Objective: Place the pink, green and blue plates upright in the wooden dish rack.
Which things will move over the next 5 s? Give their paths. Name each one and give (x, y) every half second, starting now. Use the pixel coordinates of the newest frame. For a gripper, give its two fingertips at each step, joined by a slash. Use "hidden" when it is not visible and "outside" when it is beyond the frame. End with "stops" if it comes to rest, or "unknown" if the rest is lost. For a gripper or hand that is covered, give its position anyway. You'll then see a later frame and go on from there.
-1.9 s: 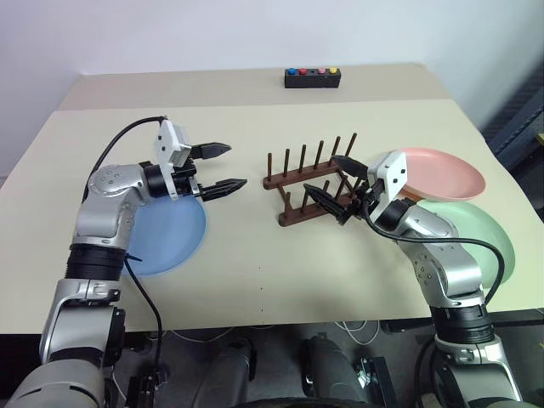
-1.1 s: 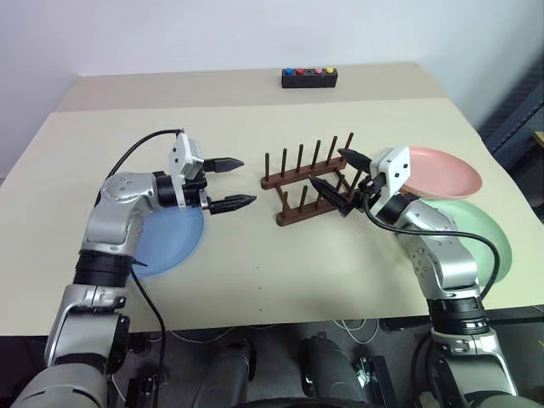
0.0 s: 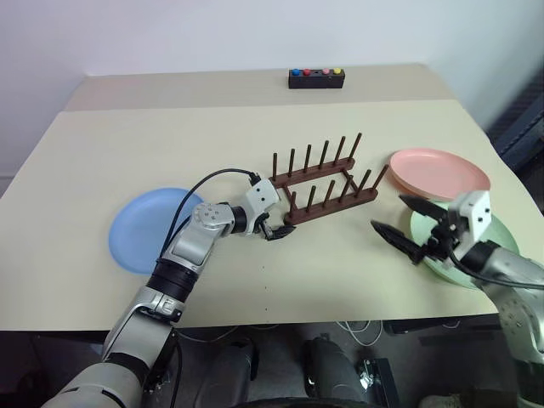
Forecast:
wooden dish rack: (324, 183) (323, 181) (319, 176) (326, 186) (336, 199) (339, 207) (338, 208) (338, 208) (338, 208) (339, 207) (333, 188)
left gripper: (280, 199)/(296, 228) (283, 203)/(298, 226) (285, 210)/(293, 219) (285, 214)/(293, 225) (286, 221)/(292, 233) (287, 225)/(293, 242) (282, 222)/(289, 249) (288, 247)/(289, 250) (298, 236)/(299, 240) (305, 241)/(307, 244) (298, 218)/(300, 221)
right gripper: (399, 196)/(371, 221) (388, 212)/(366, 243) (383, 207)/(361, 238) (393, 214)/(370, 246) (405, 225)/(382, 256) (406, 227)/(383, 259) (400, 225)/(381, 251) (379, 242)/(378, 245) (380, 238)/(379, 241) (377, 235)/(377, 237) (371, 218)/(369, 221)

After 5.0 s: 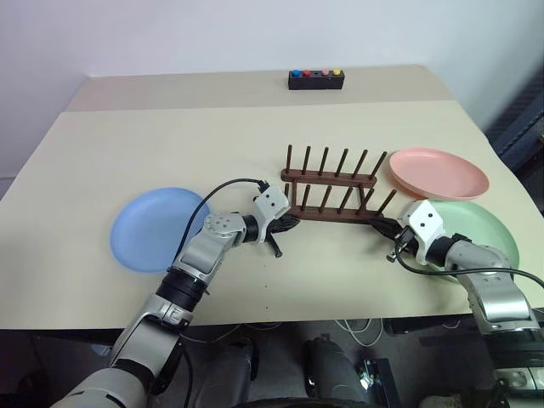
wooden dish rack: (333, 188) (326, 180) (323, 175) (320, 172) (316, 168) stops
pink plate: (438, 174) (438, 174) (437, 174) (432, 171) (432, 171) (432, 171) (432, 171) (433, 171) (440, 170) (447, 170) (438, 152)
green plate: (462, 243) (462, 243) (462, 242) (459, 239) (459, 239) (459, 239) (459, 239) (459, 238) (461, 232) (463, 226) (454, 229)
left gripper: (298, 218)/(300, 221) (288, 211)/(290, 213) (286, 206)/(287, 208) (286, 202)/(288, 204) (287, 201)/(289, 204) (287, 192)/(295, 202) (286, 182)/(300, 200) (285, 176)/(301, 203) (289, 175)/(305, 204) (294, 174)/(309, 205) (291, 169)/(307, 200)
right gripper: (371, 218)/(369, 221) (365, 203)/(363, 206) (364, 197)/(362, 199) (362, 193)/(360, 195) (360, 187)/(358, 190) (368, 178)/(356, 191) (377, 169)/(354, 192) (399, 159)/(374, 187) (413, 169)/(396, 187) (427, 178)/(417, 188) (430, 153)/(422, 159)

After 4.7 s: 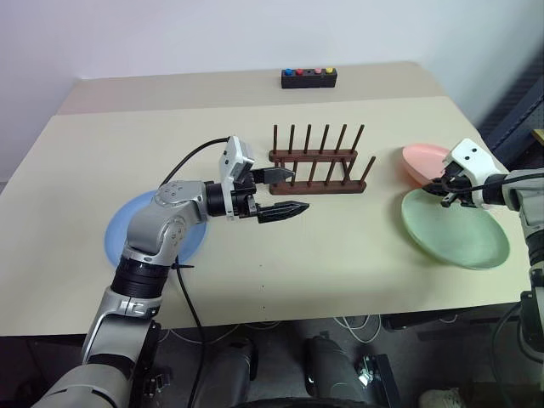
pink plate: (447, 171) (432, 139) (417, 106) (403, 82) (393, 98) (384, 114) (376, 130) (372, 131) (368, 133) stops
left gripper: (295, 173)/(309, 205) (289, 166)/(306, 197) (283, 159)/(302, 190) (278, 153)/(300, 183) (279, 154)/(300, 185) (280, 155)/(299, 187) (283, 166)/(299, 199) (288, 180)/(300, 217) (293, 194)/(300, 235) (298, 200)/(301, 244) (297, 197)/(301, 241)
right gripper: (430, 180)/(422, 188) (429, 135)/(423, 140) (429, 89)/(424, 93) (428, 53)/(424, 54) (415, 71)/(411, 73) (402, 90)/(398, 91) (417, 112)/(406, 115) (440, 146)/(423, 154) (463, 180)/(439, 193) (441, 231)/(419, 252) (423, 254)/(416, 267)

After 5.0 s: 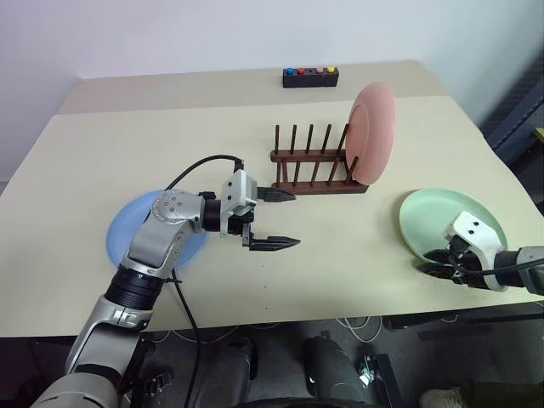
green plate: (453, 232) (507, 132) (495, 37) (416, 19) (362, 63) (350, 86) (344, 93) (337, 104) (333, 118) (328, 133) (331, 133)
left gripper: (297, 197)/(301, 241) (300, 180)/(308, 223) (292, 167)/(304, 208) (279, 164)/(295, 202) (274, 164)/(291, 202) (274, 165)/(291, 202) (274, 165)/(292, 202) (275, 165)/(292, 202) (273, 164)/(291, 201) stops
right gripper: (423, 254)/(416, 267) (478, 156)/(474, 163) outside (421, 0)/(416, 2) (392, 41)/(388, 43) (371, 72)/(366, 73) (364, 81)/(360, 82) (353, 94)/(348, 95) (348, 100)/(343, 101) (343, 105)/(337, 106) (380, 75)/(370, 76)

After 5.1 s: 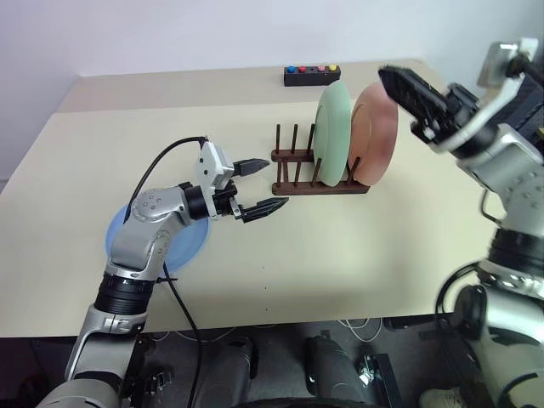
blue plate: (155, 233) (155, 233) (155, 233) (155, 233) (155, 234) (168, 182) (184, 117) (201, 61) (232, 64) (257, 65) (270, 61)
left gripper: (270, 162)/(289, 199) (159, 148)/(186, 159) (130, 206)/(126, 212) (124, 229)/(115, 233) (122, 234)/(118, 237) (133, 195)/(131, 199) (148, 144)/(148, 150) (167, 105)/(168, 112) (197, 112)/(198, 119) (212, 108)/(213, 115) (227, 102)/(222, 114)
right gripper: (389, 67)/(378, 70) (346, 139)/(340, 184) (332, 151)/(326, 195) (328, 154)/(322, 197) (328, 153)/(321, 195) (315, 156)/(311, 166) (298, 159)/(299, 131) (282, 155)/(283, 99) (273, 161)/(266, 116) (274, 144)/(270, 132) (275, 136)/(273, 132)

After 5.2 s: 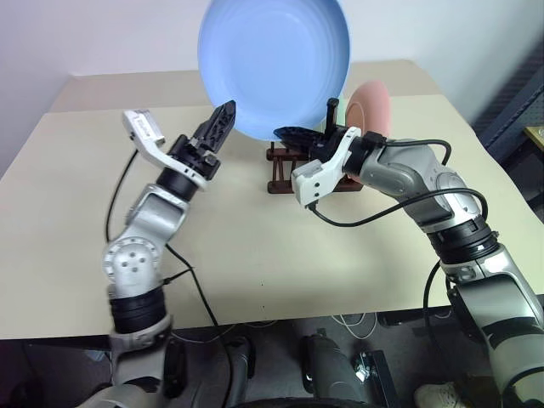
green plate: (328, 133) (328, 133) (327, 132) (325, 129) (325, 129) (325, 129) (325, 129) (331, 130) (343, 131) stops
blue plate: (274, 59) (332, 10) (310, 13) (291, 63) (283, 86) (293, 95) (290, 117) (284, 132) stops
left gripper: (234, 100)/(225, 114) (195, 119)/(217, 134) (193, 127)/(221, 147) (194, 137)/(219, 162) (189, 141)/(214, 164) (189, 139)/(215, 162) (190, 142)/(216, 164) (190, 146)/(215, 167) (192, 148)/(218, 170) (207, 160)/(227, 185) (218, 171)/(233, 201)
right gripper: (275, 135)/(274, 131) (309, 23)/(305, 22) (334, 5)/(330, 5) (309, 29)/(304, 30) (295, 56)/(291, 57) (301, 67)/(298, 67) (297, 86)/(293, 86) (292, 88)/(286, 86) (306, 71)/(297, 71) (362, 54)/(338, 65) (376, 130)/(366, 133)

